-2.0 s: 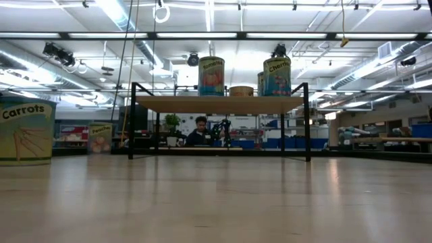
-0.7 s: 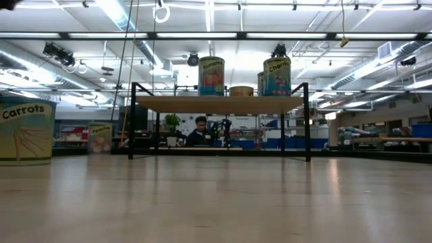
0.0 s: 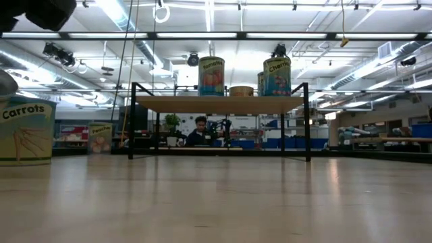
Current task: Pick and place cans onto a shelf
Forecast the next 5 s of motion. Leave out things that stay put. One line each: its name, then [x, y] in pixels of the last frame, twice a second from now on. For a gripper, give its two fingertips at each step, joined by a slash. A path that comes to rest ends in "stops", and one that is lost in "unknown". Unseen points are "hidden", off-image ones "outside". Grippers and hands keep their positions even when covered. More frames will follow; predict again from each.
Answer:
tomato can: [2, 88] [0, 105] [4, 119] [6, 134] [6, 140] [4, 140] [2, 140] [5, 140] stops
robot's left gripper: outside outside outside [7, 92]/[7, 92] [22, 76]/outside [28, 97]/outside [31, 90]/outside [3, 89]/outside [36, 93]/outside [26, 88]/outside [21, 99]/outside
robot's right gripper: outside outside outside outside outside outside outside/[208, 8] outside/[209, 7] outside/[211, 9] stops

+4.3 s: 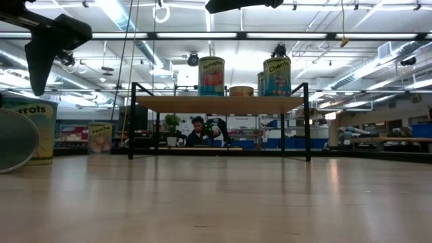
tomato can: [10, 140] [7, 140] [4, 140] [0, 140] [8, 123] [51, 49] [136, 35] [174, 40] [181, 59] [188, 77] [190, 81]
robot's left gripper: [35, 89]/outside [18, 89]/outside [11, 118]/outside outside [6, 152]/outside [125, 14]/outside outside [187, 54]/[196, 46] [192, 77]/[202, 72] [195, 83]/[205, 77] [195, 83]/[205, 77]
robot's right gripper: outside/[210, 11] outside/[210, 12] outside/[211, 11] outside/[211, 11] outside/[211, 11] outside outside outside outside outside outside/[208, 3]

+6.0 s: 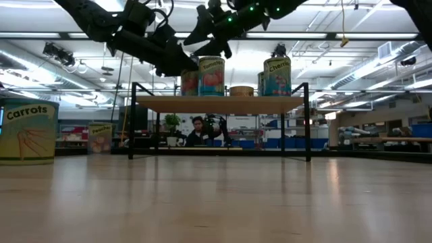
tomato can: [190, 80] [191, 81] [191, 81] [191, 82] [193, 82] [194, 82] [194, 82] [193, 82] [196, 82] [202, 82] [207, 82]
robot's left gripper: [191, 74]/[197, 67] [192, 74]/[197, 66] [187, 74]/[192, 66] [169, 67]/[173, 60] [163, 63]/[166, 55] [163, 64]/[166, 55] [161, 65]/[166, 56] [158, 71]/[162, 62] stops
robot's right gripper: [183, 44]/[193, 54] [185, 58]/[188, 61] [186, 57]/[187, 58] [192, 68]/[192, 68] [198, 70]/[198, 70] [191, 58]/[191, 58] [194, 37]/[194, 37] [187, 71]/[187, 71] [196, 73]/[197, 73] [208, 73]/[209, 73] [215, 73]/[215, 73]

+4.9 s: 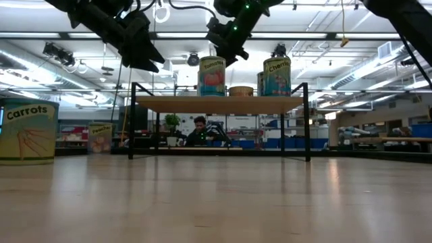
robot's left gripper: [158, 71]/[162, 61] [159, 70]/[163, 59] [161, 68]/[164, 57] [161, 68]/[164, 56] [165, 49]/[162, 30] [166, 47]/[162, 27] [166, 47]/[162, 27] [161, 34]/[153, 10] [161, 31]/[151, 6] [148, 34]/[144, 9] [87, 49]/[83, 23]
robot's right gripper: [213, 74]/[213, 74] [207, 72]/[207, 72] [209, 76]/[209, 76] [209, 60]/[209, 60] [209, 42]/[209, 42] [212, 62]/[212, 62] [212, 62]/[212, 62] [214, 66]/[215, 66] [211, 65]/[211, 65] [214, 22]/[214, 22] outside

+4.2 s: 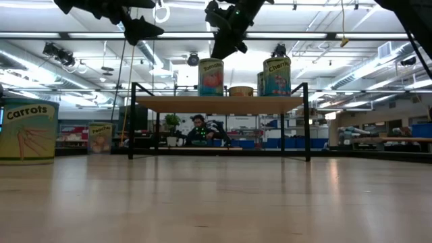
carrots can: [28, 132] [28, 132] [28, 132] [28, 132] [28, 132] [28, 132] [28, 132] [28, 132] [45, 116] [87, 77] [130, 38]
robot's left gripper: [161, 32]/[151, 7] [133, 33]/[129, 6] [74, 59]/[68, 42] [70, 72]/[70, 64] [81, 75]/[80, 72] [46, 88]/[35, 74] [47, 97]/[34, 88] [37, 107]/[24, 101] [41, 110]/[28, 104] [58, 78]/[39, 63] [123, 2]/outside
robot's right gripper: [211, 64]/[211, 64] outside [256, 3]/[256, 4] [268, 41]/[268, 41] [274, 46]/[274, 46] [273, 48]/[273, 49] [272, 48]/[272, 48] [272, 48]/[272, 48] [269, 45]/[269, 46] [265, 42]/[265, 43] [261, 38]/[261, 38]

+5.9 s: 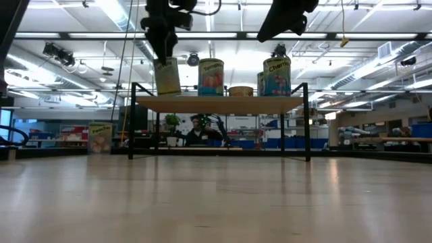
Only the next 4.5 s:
carrots can: [167, 77] [169, 79] [170, 81] [171, 82] [171, 82] [172, 82] [176, 83] stops
robot's left gripper: [167, 65]/[161, 63] [172, 69]/[167, 69] [175, 67]/[169, 68] [172, 58]/[167, 61] [139, 54]/[135, 52] [148, 77]/[143, 78] [172, 70]/[170, 71] [189, 52]/[189, 51] [175, 67]/[181, 64] [172, 71]/[177, 70]
robot's right gripper: [259, 40]/[259, 41] [262, 35]/[262, 35] [262, 35]/[262, 35] [262, 35]/[262, 35] [263, 33]/[263, 34] [261, 31]/[262, 32] stops

